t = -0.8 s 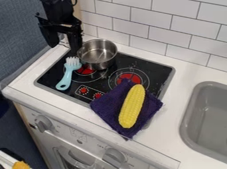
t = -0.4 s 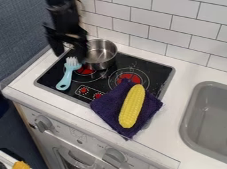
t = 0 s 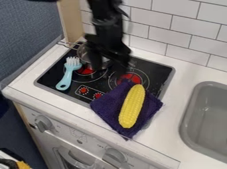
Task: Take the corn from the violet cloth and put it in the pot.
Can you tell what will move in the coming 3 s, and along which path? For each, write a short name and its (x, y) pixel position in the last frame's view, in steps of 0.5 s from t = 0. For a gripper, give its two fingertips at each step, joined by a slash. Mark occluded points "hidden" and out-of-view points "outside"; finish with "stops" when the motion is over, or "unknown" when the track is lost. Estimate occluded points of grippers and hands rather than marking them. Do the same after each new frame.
yellow corn cob: (132, 106) (132, 107) (132, 107) (116, 54) (99, 42) (98, 48) (98, 52)
black robot gripper: (96, 70)/(120, 77) (110, 86)/(133, 96) (124, 103)/(145, 116) (109, 55)/(130, 62) (92, 43)/(109, 48) (91, 46)/(110, 51) (91, 48)/(111, 53)

